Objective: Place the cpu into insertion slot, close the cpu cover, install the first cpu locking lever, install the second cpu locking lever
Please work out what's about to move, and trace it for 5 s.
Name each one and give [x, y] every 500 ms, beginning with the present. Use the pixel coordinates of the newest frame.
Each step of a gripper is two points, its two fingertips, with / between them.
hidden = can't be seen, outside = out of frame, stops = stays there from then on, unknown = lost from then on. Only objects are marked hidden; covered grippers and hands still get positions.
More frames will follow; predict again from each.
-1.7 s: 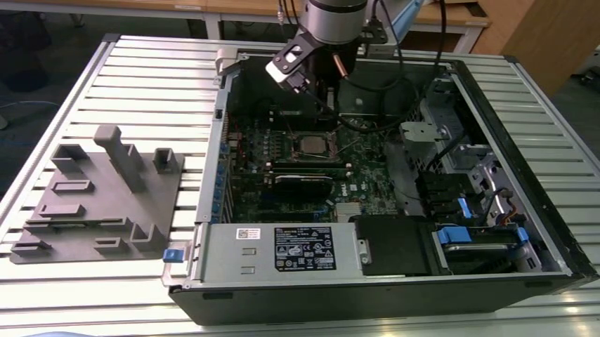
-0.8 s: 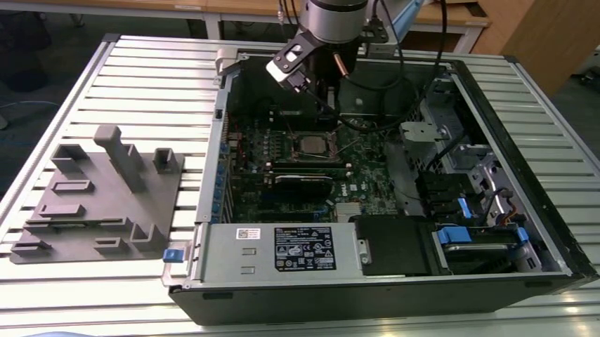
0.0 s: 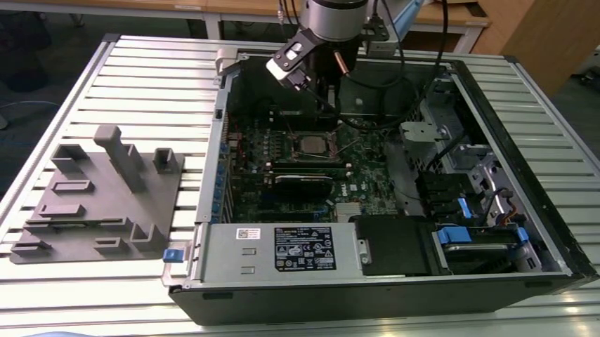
gripper: [323, 124]/[323, 124] [325, 124]/[325, 124] [330, 124]/[330, 123] [334, 123]/[334, 123] [337, 123]/[337, 123] [337, 123]/[337, 123] [338, 123]/[338, 123] [338, 123]/[338, 123] [338, 123]/[338, 123] [341, 123]/[341, 122] [343, 122]/[343, 122]

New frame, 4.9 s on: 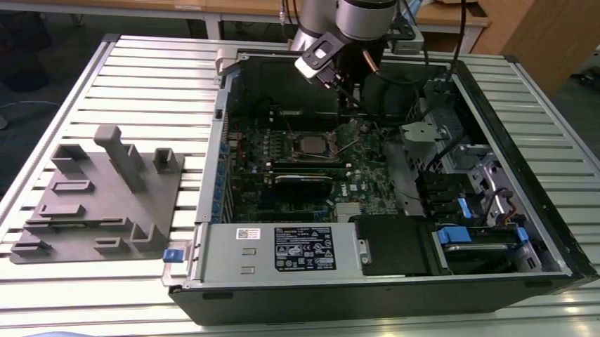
gripper: [343, 122]/[343, 122] [344, 122]/[343, 122] [344, 122]/[344, 122] [344, 122]/[344, 122] [349, 122]/[349, 122] [350, 122]/[350, 122] [351, 122]/[350, 122] [353, 122]/[353, 122] [355, 122]/[355, 122] [358, 122]/[358, 122] [361, 122]/[361, 121]

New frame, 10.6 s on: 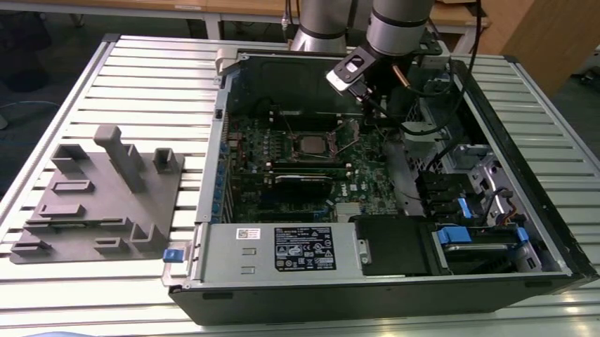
metal cpu locking lever: [350, 144] [350, 144] [350, 144] [349, 144] [348, 143] [346, 142] [342, 141] [338, 140] [335, 139] stops
gripper: [366, 131]/[366, 131] [365, 131]/[365, 131] [365, 131]/[365, 131] [365, 131]/[364, 131] [363, 131]/[363, 131] [359, 131]/[359, 131] [353, 131]/[353, 131] [348, 131]/[348, 131] [342, 132]/[342, 131] [338, 132]/[338, 131] [336, 132]/[336, 131]

